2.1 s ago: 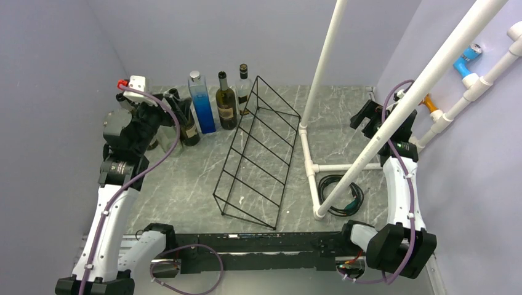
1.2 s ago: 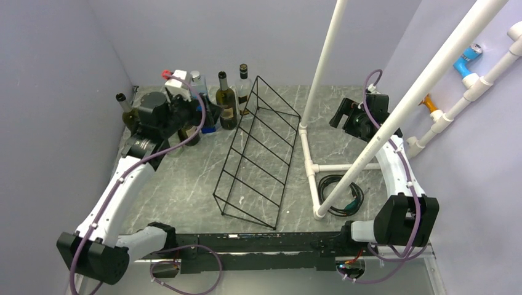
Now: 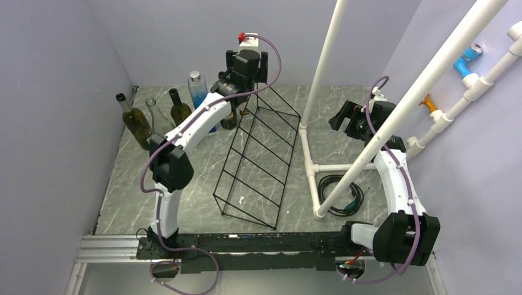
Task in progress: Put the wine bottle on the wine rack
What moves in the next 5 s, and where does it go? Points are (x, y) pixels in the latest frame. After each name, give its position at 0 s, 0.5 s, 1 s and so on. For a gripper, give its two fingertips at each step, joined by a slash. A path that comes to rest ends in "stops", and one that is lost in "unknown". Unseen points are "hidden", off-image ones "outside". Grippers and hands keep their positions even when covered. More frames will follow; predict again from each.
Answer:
clear square bottle with black cap: (244, 93) (244, 93) (244, 93) (244, 93) (244, 92) (247, 85) (247, 70) (246, 59) (251, 111) (258, 162) (261, 184)
robot's left gripper: (238, 69)/(260, 70) (240, 68)/(255, 68) (239, 66)/(253, 66) (241, 68)/(248, 68) (243, 67)/(250, 67) (247, 51)/(255, 52) (241, 19)/(250, 20) outside (234, 62)/(242, 61) (248, 117)/(254, 118) (254, 150)/(260, 153)

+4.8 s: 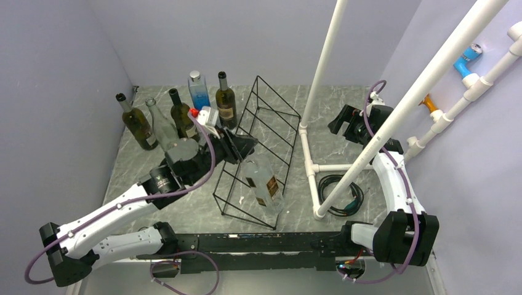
clear square bottle with black cap: (262, 181) (260, 190) (259, 200) (258, 200) (257, 202) (255, 203) stops
robot's left gripper: (251, 137)/(257, 139) (250, 158)/(257, 160) (244, 163)/(250, 164) (239, 165)/(245, 166) (235, 168)/(240, 168) (234, 172)/(239, 171) (232, 174)/(241, 173) (225, 174)/(241, 172) (217, 172)/(238, 171) (207, 155)/(234, 154) (207, 140)/(233, 142)

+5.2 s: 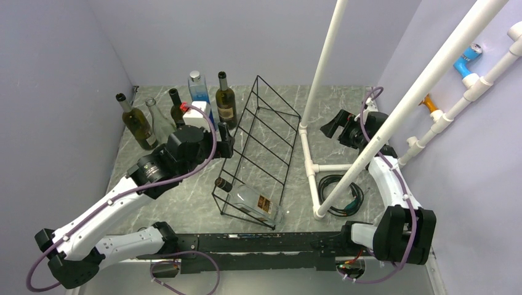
green wine bottle with silver neck: (226, 104) (226, 104) (226, 104) (226, 104) (226, 104) (228, 104) (228, 104) (226, 103) (224, 102) (226, 90) (227, 79)
robot's left gripper: (207, 137)/(233, 139) (207, 109)/(235, 111) (211, 79)/(238, 81) (216, 75)/(237, 77) (212, 77)/(230, 78) (219, 80)/(228, 81) (222, 79)/(230, 80) (221, 79)/(229, 79) (219, 77)/(227, 77) (218, 65)/(226, 65) (219, 42)/(229, 42)

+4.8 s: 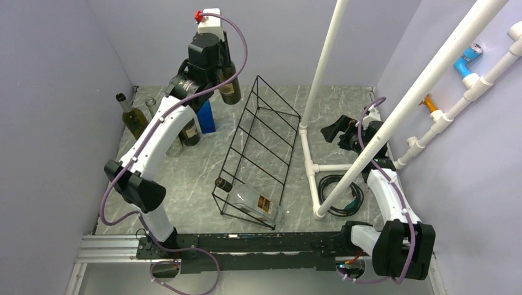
green wine bottle with silver neck: (226, 76) (229, 85) (244, 97) (260, 120) (269, 146) (267, 149) (267, 156) stops
robot's left gripper: (216, 48)/(225, 48) (218, 33)/(229, 33) (234, 49)/(243, 49) (253, 79)/(261, 79) (262, 110)/(269, 111) (258, 120)/(266, 121) (251, 131)/(258, 130) (245, 135)/(251, 133) (245, 138)/(251, 136) (247, 140)/(253, 138) (238, 142)/(254, 139)

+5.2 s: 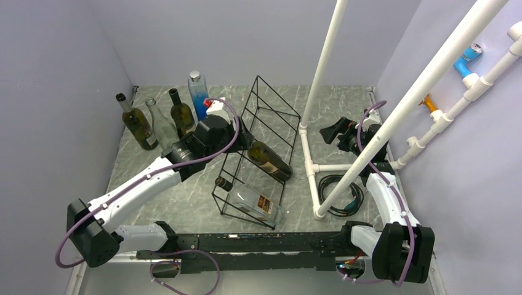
blue square bottle: (201, 103) (201, 103) (201, 103) (201, 103) (201, 103) (201, 103) (201, 103) (202, 104) (204, 105) (203, 102) (203, 92)
robot's left gripper: (236, 139)/(253, 137) (209, 130)/(232, 129) (156, 132)/(186, 129) (162, 91)/(195, 88) (179, 47)/(209, 43) (185, 62)/(211, 59) (188, 75)/(213, 72) (189, 86)/(212, 84) (193, 91)/(209, 89) (193, 91)/(209, 89) (192, 78)/(208, 74)

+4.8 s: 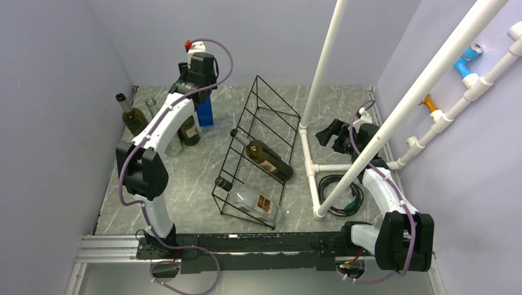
blue square bottle: (201, 96) (203, 81) (206, 65) (226, 62) (247, 71) (268, 86) (277, 96) (279, 99) (281, 104) stops
robot's left gripper: (191, 83)/(207, 81) (190, 71)/(206, 66) (175, 50)/(190, 39) (200, 54)/(211, 44) (224, 58)/(234, 49) (250, 74)/(263, 69) (261, 84)/(275, 82) (263, 86)/(277, 84) (266, 90)/(280, 88) (265, 91)/(278, 88) (259, 89)/(278, 83)

